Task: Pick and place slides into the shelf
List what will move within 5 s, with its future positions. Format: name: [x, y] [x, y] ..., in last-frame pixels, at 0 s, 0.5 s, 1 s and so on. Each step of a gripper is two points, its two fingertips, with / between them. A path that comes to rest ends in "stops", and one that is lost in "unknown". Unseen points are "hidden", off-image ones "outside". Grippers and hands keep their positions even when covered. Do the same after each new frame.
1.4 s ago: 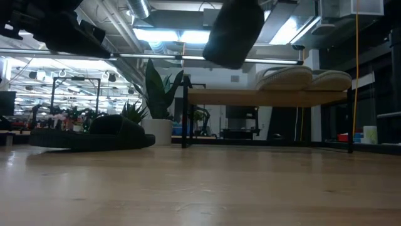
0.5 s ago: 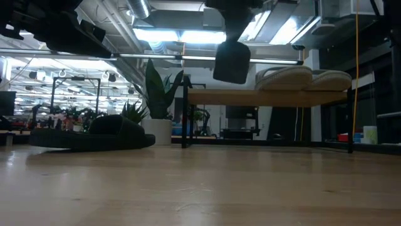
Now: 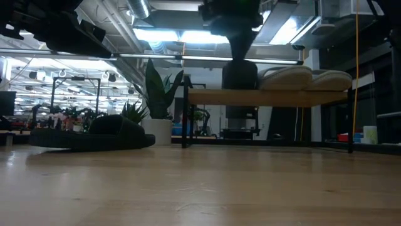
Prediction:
robot's left gripper: [108, 57]/[108, 57] [108, 57]/[108, 57] [108, 57]/[108, 57] [108, 57]/[108, 57] [108, 58]/[108, 58] [108, 58]/[108, 58] [107, 59]/[107, 59] [107, 60]/[107, 60] [106, 60]/[106, 60] [106, 60]/[106, 60] [66, 72]/[66, 72]
robot's right gripper: [236, 62]/[237, 61] [241, 71]/[242, 71] [241, 70]/[241, 70] [241, 72]/[241, 71] [241, 73]/[242, 73] [242, 75]/[242, 75] [242, 77]/[243, 75] [241, 78]/[244, 74] [227, 55]/[232, 51] [226, 3]/[226, 3] outside

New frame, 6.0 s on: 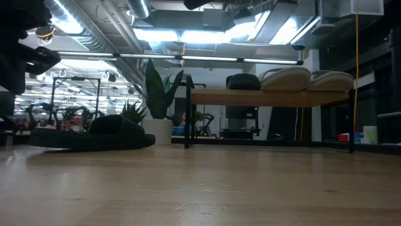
black slide sandal: [94, 135] [94, 135] [94, 135] [94, 135] [94, 135] [94, 135] [94, 135] [94, 135] [94, 135] [95, 135] [93, 127]
robot's left gripper: [18, 94]/[18, 94] [21, 103]/[21, 103] [13, 121]/[13, 121] [16, 112]/[16, 112] [36, 94]/[36, 94] [51, 98]/[46, 97] [73, 96]/[51, 97] [92, 88]/[79, 93] [102, 99]/[96, 105] [102, 120]/[95, 131] [104, 128]/[102, 131]

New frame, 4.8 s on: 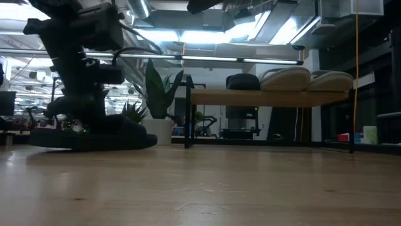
black slide sandal: [95, 135] [90, 114] [86, 93] [94, 57] [117, 23] [134, 23] [145, 23] stops
robot's left gripper: [103, 125]/[98, 133] [106, 128]/[106, 128] [105, 121]/[105, 121] [117, 63]/[117, 63] [138, 26]/[138, 26] [153, 21]/[153, 21] [156, 26]/[156, 26] stops
robot's right gripper: [189, 10]/[189, 10] [190, 11]/[190, 11] [188, 11]/[189, 12] [186, 4]/[187, 4] outside outside outside outside [123, 10]/[129, 3] [125, 10]/[130, 2] [127, 15]/[133, 7]

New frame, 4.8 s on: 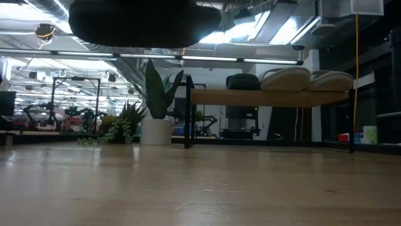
black slide sandal: [145, 21] [152, 26] [158, 30] [160, 30] [156, 26] [146, 17] [143, 14] [142, 12] [142, 11] [148, 10] [152, 9]
robot's left gripper: [158, 27]/[158, 27] [158, 26]/[158, 26] [157, 22]/[157, 22] [155, 15]/[155, 15] [155, 15]/[155, 15] [155, 14]/[155, 14] [155, 14]/[155, 14] [155, 15]/[155, 15] [155, 15]/[155, 15] [155, 15]/[155, 15] [151, 8]/[151, 8]
robot's right gripper: [122, 3]/outside [132, 22]/[136, 15] [147, 38]/[148, 33] [153, 42]/[153, 39] [153, 41]/[153, 40] [131, 12]/[135, 10] outside outside outside outside outside

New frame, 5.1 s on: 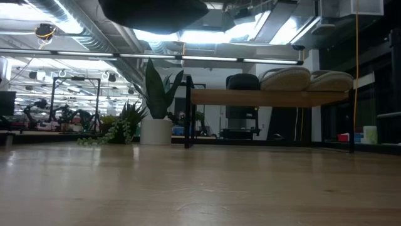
black slide sandal: [153, 8] [155, 8] [155, 6] [164, 6] [171, 2] [191, 3] [202, 29] [210, 24] [224, 31] [221, 47] [218, 58]
robot's left gripper: [150, 7]/[150, 7] [148, 5]/[148, 5] [147, 1]/[147, 1] [147, 1]/outside outside outside outside [124, 19]/[124, 19] [133, 25]/[133, 25] [139, 32]/[139, 32] [140, 32]/[140, 32]
robot's right gripper: outside outside outside outside outside outside [203, 14]/[204, 14] [215, 11]/[215, 11] [230, 18]/[230, 18] [226, 42]/[227, 42] [225, 46]/[225, 46]

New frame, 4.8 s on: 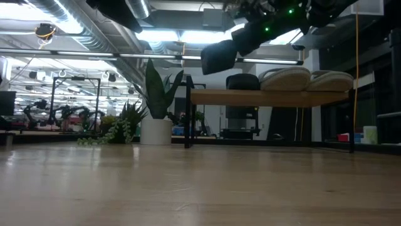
black slide sandal: [219, 56] [217, 61] [215, 66] [212, 70] [209, 73] stops
robot's right gripper: [224, 45]/[224, 45] [221, 51]/[222, 51] [220, 54]/[220, 54] [217, 52]/[217, 51] [213, 59]/[214, 59] [211, 59]/[215, 56] [207, 45]/[211, 41] [215, 31]/[216, 30] [213, 52]/[212, 46] [215, 66]/[213, 59] [219, 69]/[216, 63]

